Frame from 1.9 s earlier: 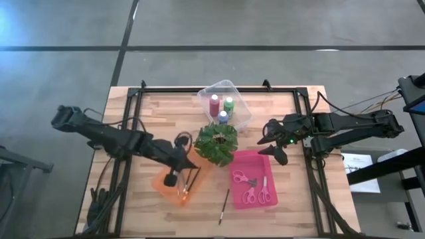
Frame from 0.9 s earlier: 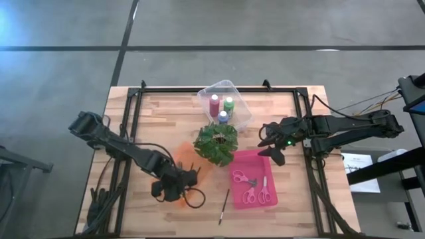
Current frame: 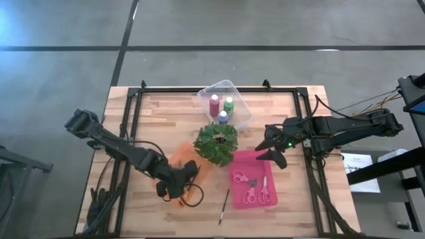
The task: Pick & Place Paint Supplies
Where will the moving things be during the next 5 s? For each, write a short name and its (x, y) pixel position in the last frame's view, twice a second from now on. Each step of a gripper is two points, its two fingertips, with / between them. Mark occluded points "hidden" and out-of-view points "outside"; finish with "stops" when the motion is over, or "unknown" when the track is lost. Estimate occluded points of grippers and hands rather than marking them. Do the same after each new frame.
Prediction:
black paintbrush: (224, 206) (224, 206) (224, 206) (224, 206) (224, 206) hidden hidden hidden hidden hidden (203, 204)
robot's left gripper: (192, 184)/(187, 186) (207, 170)/(205, 176) (204, 161)/(205, 168) (172, 146)/(173, 153) (162, 143)/(163, 149) (162, 144)/(163, 150) (162, 144)/(164, 150) (163, 144)/(164, 151) (165, 145)/(166, 152) stops
robot's right gripper: (256, 158)/(255, 151) (257, 164)/(253, 156) (260, 182)/(251, 174) (240, 203)/(230, 197) (228, 227)/(218, 221) (224, 227)/(215, 221) (221, 225)/(213, 219) (222, 227)/(215, 222) (222, 227)/(222, 226) (219, 223)/(219, 223) (205, 216)/(205, 216)

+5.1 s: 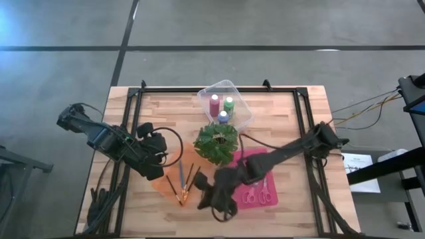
black paintbrush: (203, 204) hidden hidden hidden (195, 186) stops
robot's left gripper: (166, 147)/(168, 154) (164, 146)/(166, 153) (164, 146)/(166, 153) (165, 147)/(166, 153) (165, 147)/(166, 153) (155, 142)/(156, 145) (178, 148)/(178, 148) (175, 142)/(175, 142) (169, 143)/(169, 143) stops
robot's right gripper: (200, 210)/(200, 210) (185, 194)/(185, 194) (186, 191)/(186, 191) (187, 197)/(186, 197) (189, 199)/(182, 191) (200, 182)/(193, 172) (232, 157)/(232, 157) (250, 138)/(250, 138) (251, 134)/(251, 134) (251, 134)/(251, 134) (262, 129)/(262, 129)

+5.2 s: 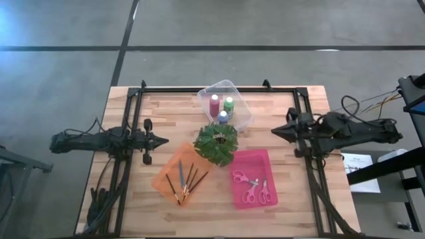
robot's right gripper: (271, 130)/(271, 130) (276, 144)/(276, 144) (270, 148)/(270, 148) (267, 149)/(267, 149) stops

